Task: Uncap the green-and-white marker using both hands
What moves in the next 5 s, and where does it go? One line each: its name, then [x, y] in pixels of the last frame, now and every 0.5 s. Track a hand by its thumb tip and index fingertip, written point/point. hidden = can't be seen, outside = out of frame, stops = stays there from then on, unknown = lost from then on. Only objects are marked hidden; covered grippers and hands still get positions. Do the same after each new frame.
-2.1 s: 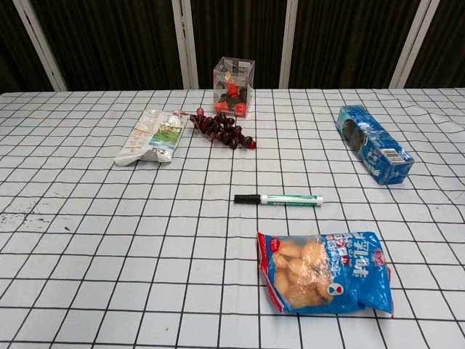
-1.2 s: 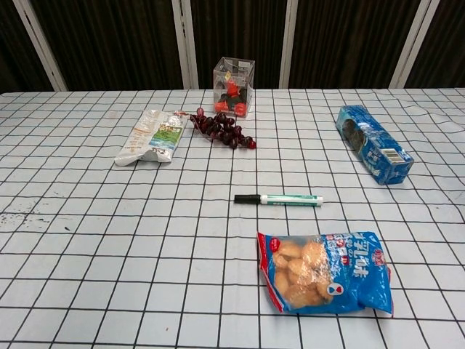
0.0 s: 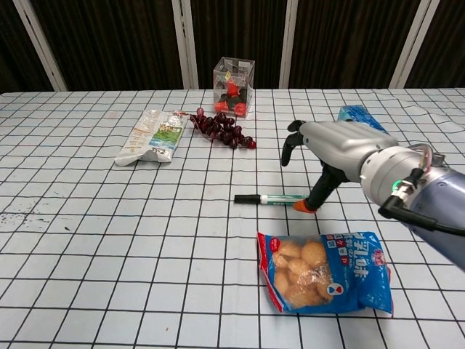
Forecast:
green-and-white marker: [286, 200] [286, 200] [286, 200] [286, 200] [286, 200] [287, 201] [286, 200] [283, 198] [283, 183] [266, 156] [201, 140]
black marker cap: [247, 199] [247, 199] [247, 199] [247, 199] [247, 199] [248, 200] [247, 199] [244, 197] [241, 181] [217, 159] [150, 143]
right robot hand: [295, 206]/[284, 164] [306, 204]/[302, 178] [300, 207]/[297, 185] [304, 205]/[303, 189] [305, 207]/[305, 193] [303, 207]/[306, 196] [302, 208]/[305, 196] [300, 203]/[302, 192] [302, 190]/[304, 178] [288, 162]/[290, 149] [227, 146]/[231, 131]

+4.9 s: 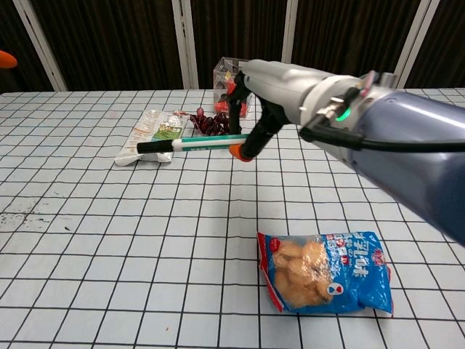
green-and-white marker: [205, 143] [183, 128] [164, 124] [154, 129] [152, 132] [153, 132] [155, 132] [155, 133] [169, 138] [214, 157] [239, 199]
black marker cap: [155, 147] [132, 129] [108, 126] [96, 132] [96, 135] [96, 135] [98, 134] [96, 135] [86, 138] [57, 144] [91, 198]
left robot hand: [0, 131]/[15, 63] [27, 150]/[58, 86] [58, 147]/[86, 96] [77, 142]/[99, 104] [80, 143]/[99, 109] [84, 146]/[99, 118] [89, 146]/[100, 123] [90, 146]/[96, 127] [81, 147]/[86, 130] [52, 153]/[57, 136] [72, 164]/[91, 99]
right robot hand: [231, 148]/[235, 134] [209, 134]/[214, 120] [190, 131]/[195, 116] [179, 136]/[185, 121] [178, 138]/[184, 124] [179, 138]/[185, 124] [180, 139]/[186, 124] [181, 138]/[187, 124] [194, 143]/[199, 129] [237, 162]/[241, 149] [262, 190]/[256, 153]

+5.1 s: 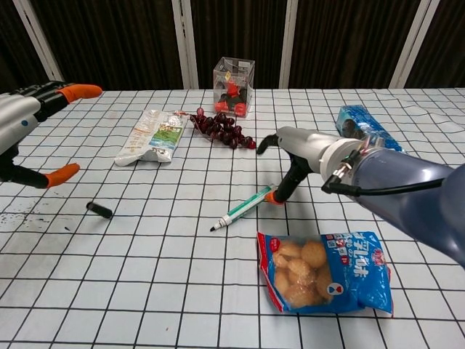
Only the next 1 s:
black marker cap: [100, 210] [88, 228] [88, 228]
right robot hand: [266, 196]/[259, 153] [333, 145]/[334, 82] outside

